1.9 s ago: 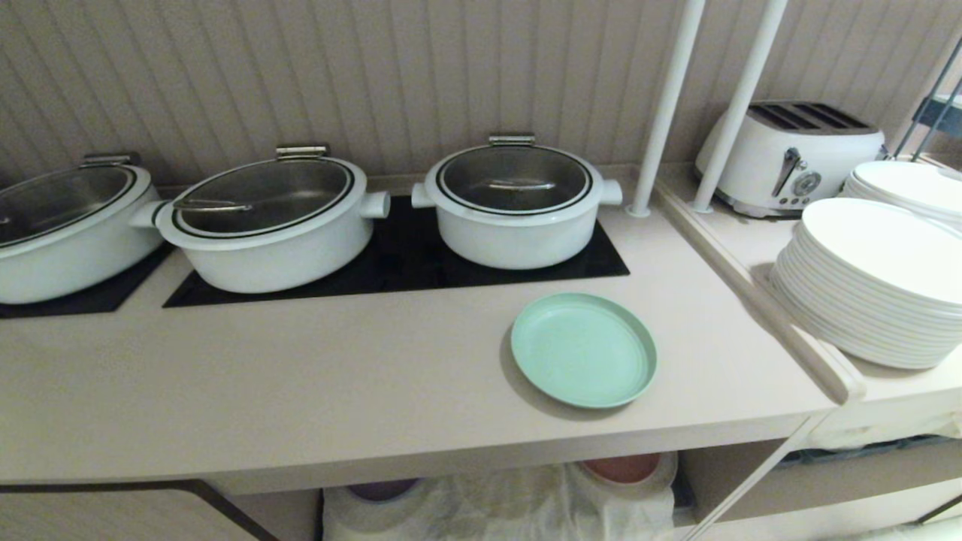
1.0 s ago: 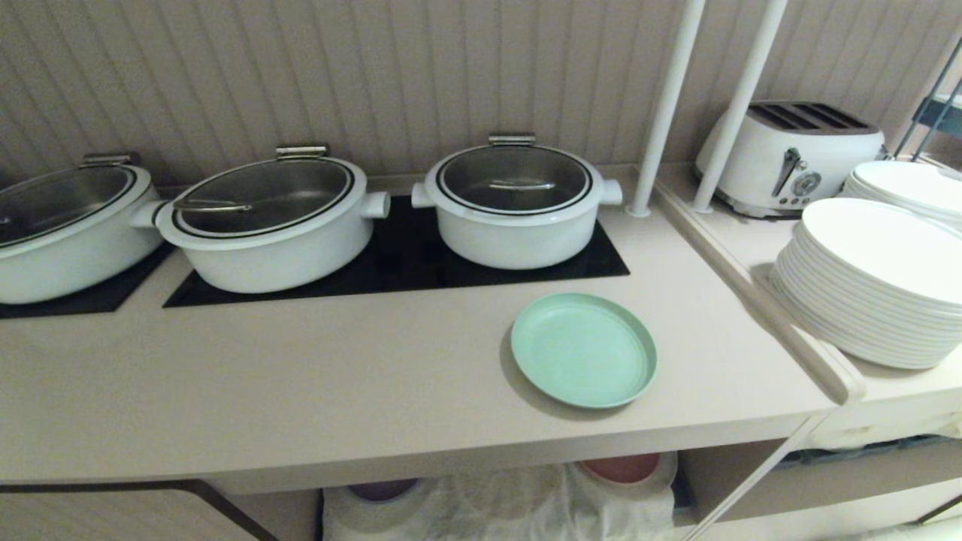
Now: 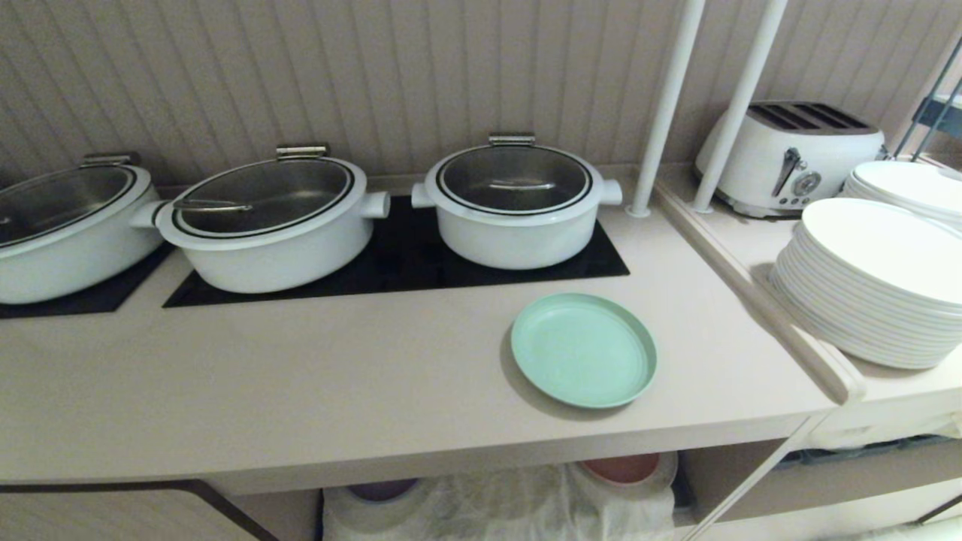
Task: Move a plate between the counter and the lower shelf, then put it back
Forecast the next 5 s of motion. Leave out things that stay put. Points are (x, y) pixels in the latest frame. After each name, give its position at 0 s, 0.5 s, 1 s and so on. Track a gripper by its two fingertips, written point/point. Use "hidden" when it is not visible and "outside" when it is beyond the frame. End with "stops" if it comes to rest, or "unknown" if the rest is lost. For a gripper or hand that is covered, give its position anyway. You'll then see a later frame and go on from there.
robot's right gripper: outside outside (937, 368)/(941, 367) (800, 340)/(802, 339) (724, 331)/(726, 330) (669, 342)/(672, 342) (662, 357)/(686, 352) (650, 367)/(696, 355) (634, 370)/(686, 355) (621, 362)/(674, 345) (619, 363)/(671, 345)

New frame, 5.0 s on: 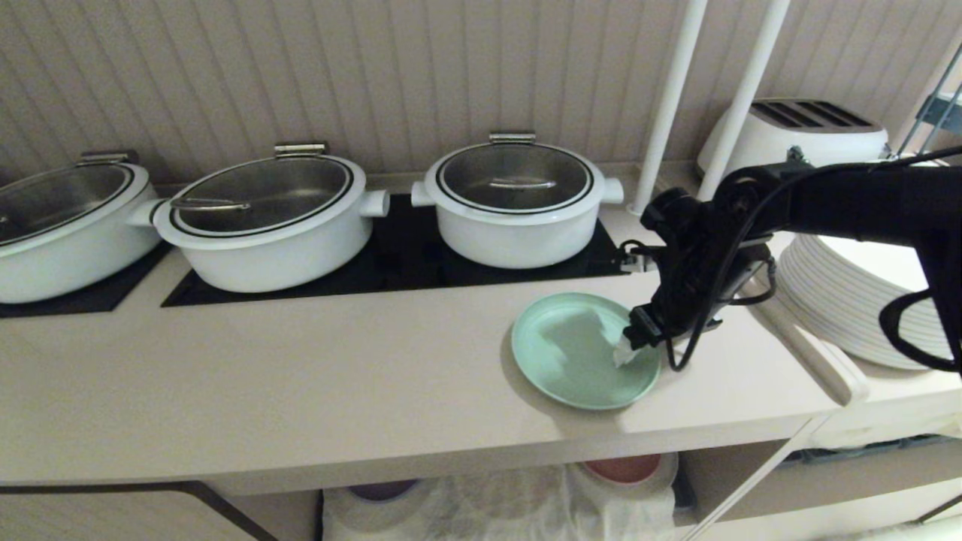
mint green plate: (585, 350) (585, 350) (587, 370) (594, 379) (602, 376) (622, 382) (658, 398) (692, 425) (733, 467) (770, 514) (797, 539)
robot's right gripper: (619, 363)/(671, 345) (628, 358)/(656, 348) (642, 353)/(646, 351) (650, 353)/(654, 351) (660, 349)/(664, 348) (687, 356)/(691, 355) (733, 372)/(738, 372) (777, 403)/(782, 404) (836, 464)/(841, 466) (893, 533)/(899, 534) outside

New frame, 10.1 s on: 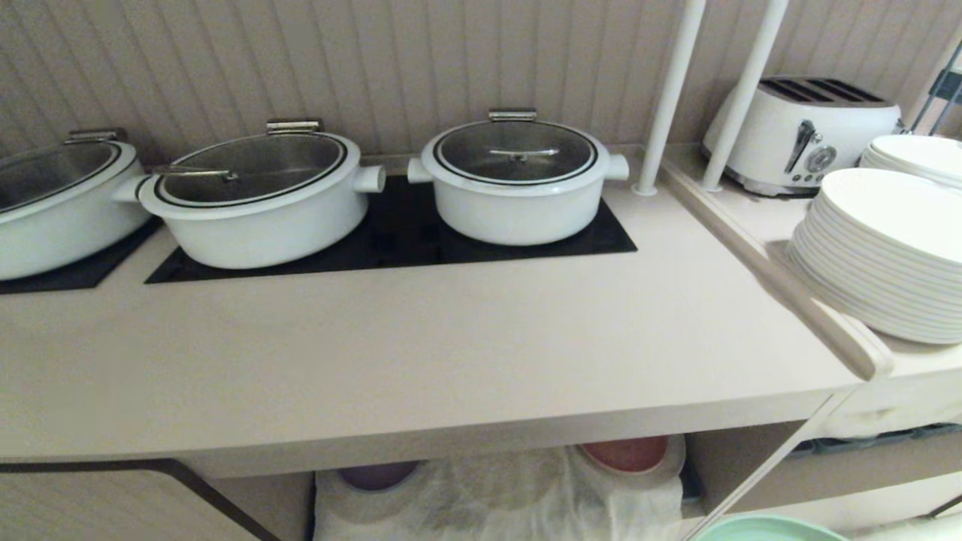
mint green plate: (803, 539) (801, 539) (801, 539) (800, 539) (800, 539) (800, 539) (800, 539) (792, 539) (770, 539) (730, 539) (691, 502)
robot's right gripper: outside outside outside outside outside outside outside outside outside outside (780, 510)/(784, 511)

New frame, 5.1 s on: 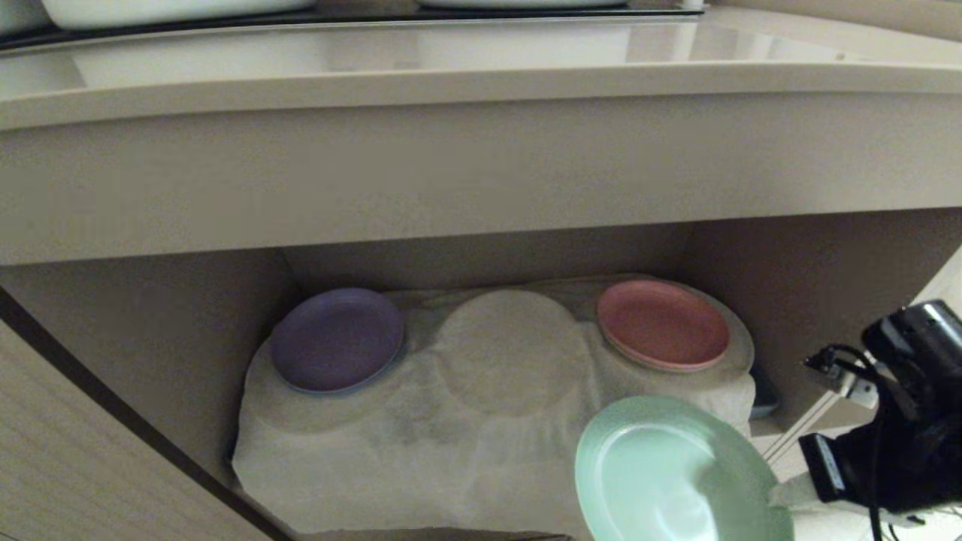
mint green plate: (685, 496) (650, 462) (616, 440) (588, 413) (565, 395) (557, 392) (546, 365) (531, 355) (521, 352) stops
robot's right gripper: (773, 502)/(777, 503) (731, 465)/(735, 466) (687, 443)/(691, 445) (660, 417)/(664, 418) (637, 411)/(641, 413) (625, 411)/(629, 414) (611, 384)/(614, 386) (592, 378)/(595, 380) (577, 372)/(580, 374) stops

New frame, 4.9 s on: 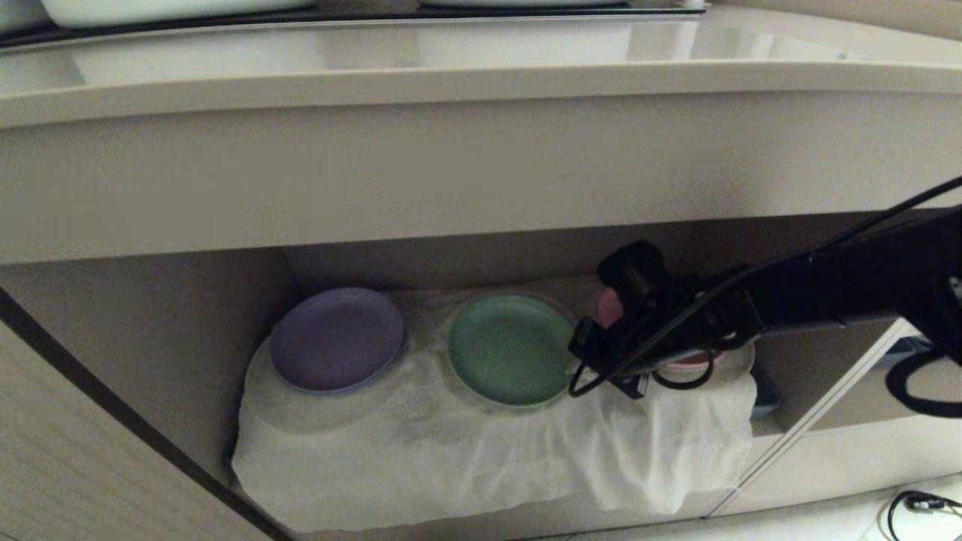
robot's right gripper: (571, 372)/(574, 374) (574, 374)/(577, 376) (574, 374)/(577, 377) (568, 368)/(582, 378) (556, 361)/(596, 389) (561, 363)/(613, 398) (574, 380)/(637, 415) (596, 409)/(669, 436) (626, 446)/(706, 471) (677, 487)/(734, 503) outside

